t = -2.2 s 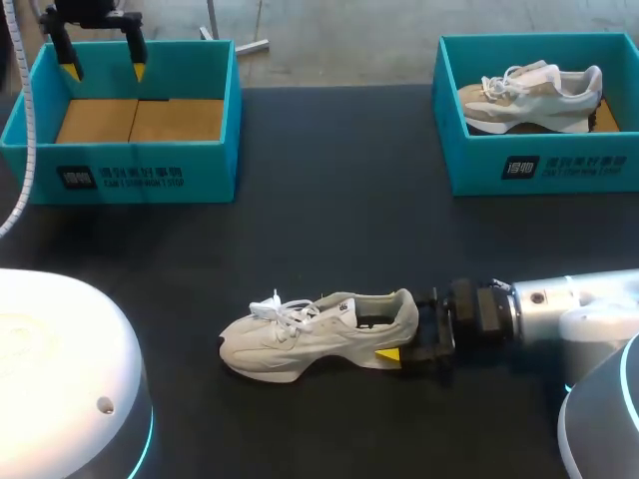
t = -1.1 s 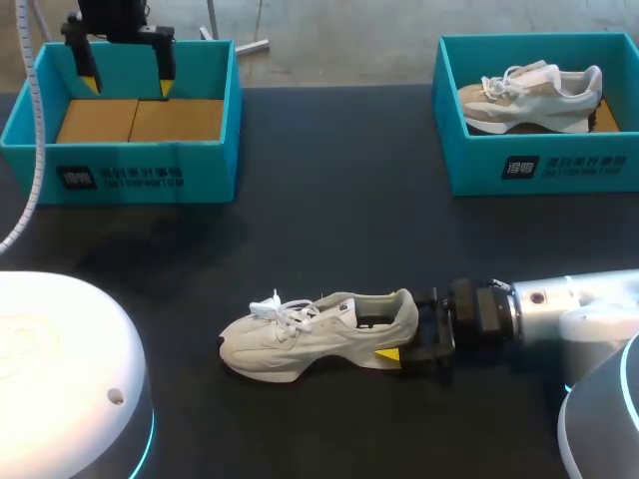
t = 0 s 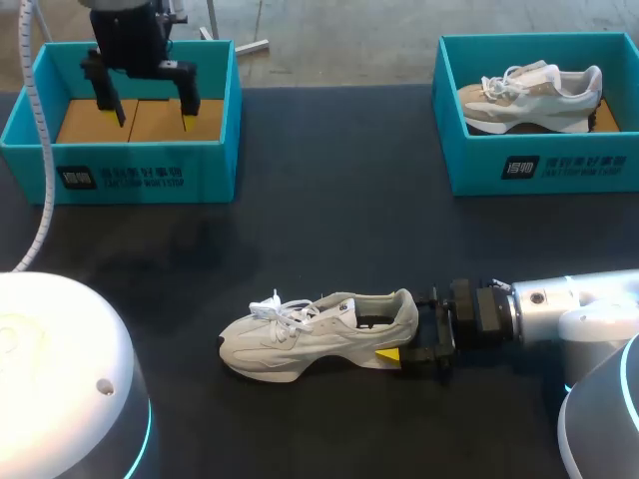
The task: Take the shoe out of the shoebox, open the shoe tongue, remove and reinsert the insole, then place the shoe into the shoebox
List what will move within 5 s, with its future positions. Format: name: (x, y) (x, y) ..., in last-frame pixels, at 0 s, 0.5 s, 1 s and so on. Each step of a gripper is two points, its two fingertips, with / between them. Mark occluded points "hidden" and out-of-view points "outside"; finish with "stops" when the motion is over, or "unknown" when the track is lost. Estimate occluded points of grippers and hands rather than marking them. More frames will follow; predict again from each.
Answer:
robot's left gripper: (126, 124)/(185, 126) (131, 133)/(191, 136) (152, 165)/(213, 166) (186, 204)/(248, 209) (190, 208)/(252, 212) (220, 243)/(283, 250) (244, 263)/(306, 270) (273, 277)/(336, 283) (282, 276)/(344, 283) (293, 287)/(353, 292) (314, 296)/(370, 302)

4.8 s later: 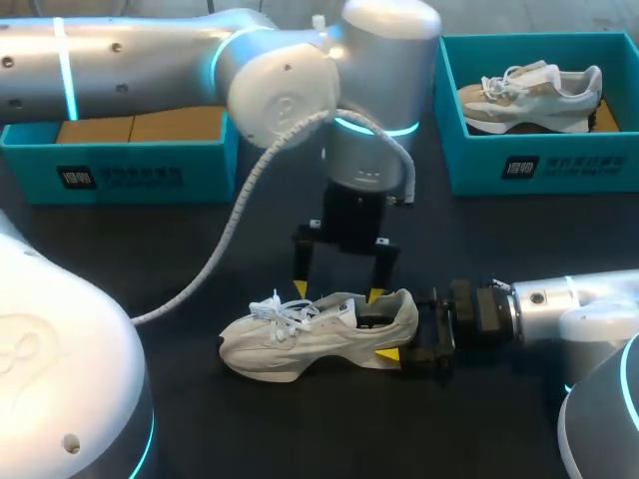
robot's left gripper: (306, 294)/(364, 299) (313, 298)/(368, 307) (303, 305)/(357, 314) (298, 305)/(352, 316) (295, 303)/(341, 310) (304, 302)/(331, 305) (312, 302)/(317, 302) (293, 295)/(296, 295) (257, 310)/(260, 310) (245, 320)/(248, 320) (226, 328)/(244, 325)

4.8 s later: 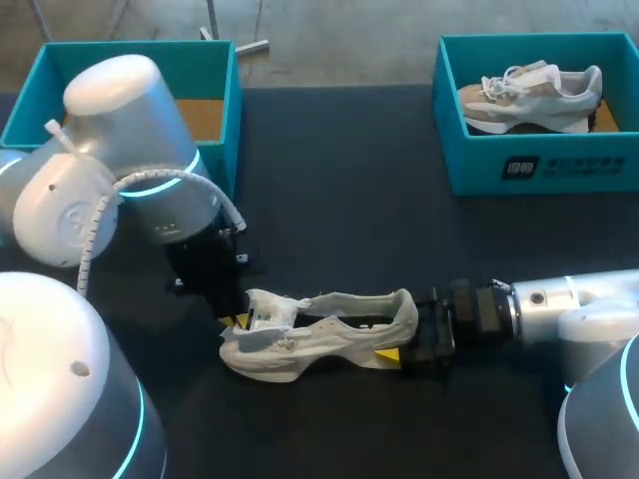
robot's left gripper: (239, 325)/(243, 324) (219, 322)/(254, 316) (233, 301)/(275, 299) (268, 284)/(274, 286) (280, 277)/(281, 278) (291, 266)/(292, 266) (295, 278)/(295, 279) (302, 279)/(301, 279) (329, 294)/(328, 295) (338, 298)/(338, 299) (351, 312)/(351, 313)

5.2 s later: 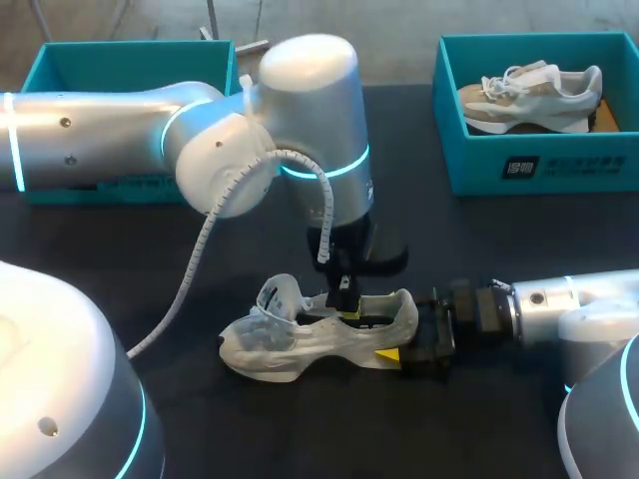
blue and black insole: (321, 340) (321, 340) (321, 340) (321, 340) (321, 340) (321, 338) (321, 336) (322, 334) (323, 330) stops
robot's left gripper: (352, 317)/(352, 318) (341, 331)/(341, 331) (328, 344)/(328, 345) (334, 347)/(332, 353) (334, 341)/(332, 352) (331, 336)/(330, 345) (332, 335)/(332, 337) (333, 325)/(333, 327) (327, 321)/(327, 322) stops

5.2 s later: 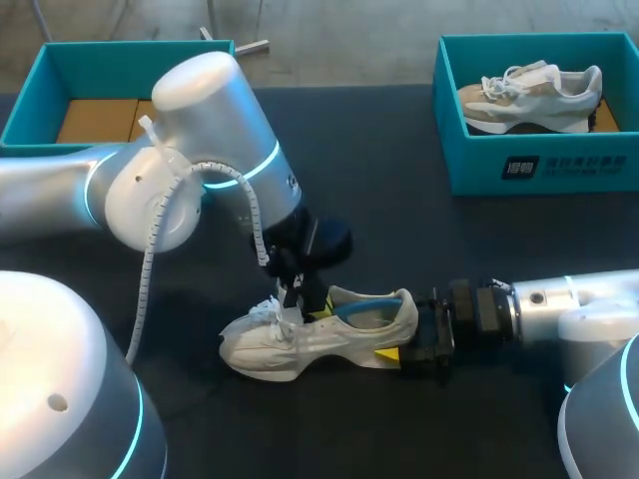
blue and black insole: (323, 326) (323, 326) (323, 326) (323, 326) (323, 326) (324, 326) (325, 324) (326, 322) (326, 320) (331, 317) (339, 314)
robot's left gripper: (327, 316)/(327, 317) (330, 301)/(327, 315) (338, 296)/(335, 313) (358, 297)/(355, 317) (366, 301)/(363, 321) (370, 310)/(369, 313) (371, 300)/(371, 302) (369, 297)/(369, 311) (362, 302)/(362, 305) (366, 293)/(366, 296) (384, 289)/(384, 300)

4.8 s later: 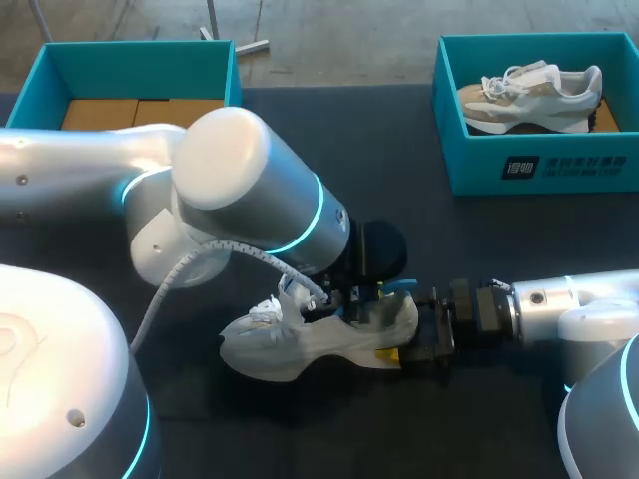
blue and black insole: (338, 314) (340, 314) (340, 313) (341, 311) (349, 302) (355, 287) (362, 263) (368, 232) (366, 228) (367, 202) (357, 182)
robot's left gripper: (377, 292)/(378, 295) (379, 292)/(381, 308) (372, 301)/(374, 314) (372, 301)/(373, 305) (380, 290)/(381, 293) (391, 266)/(392, 269) (400, 241)/(401, 244) (397, 213)/(398, 215) (397, 213)/(397, 215) (392, 166)/(392, 169) (372, 154)/(372, 156)

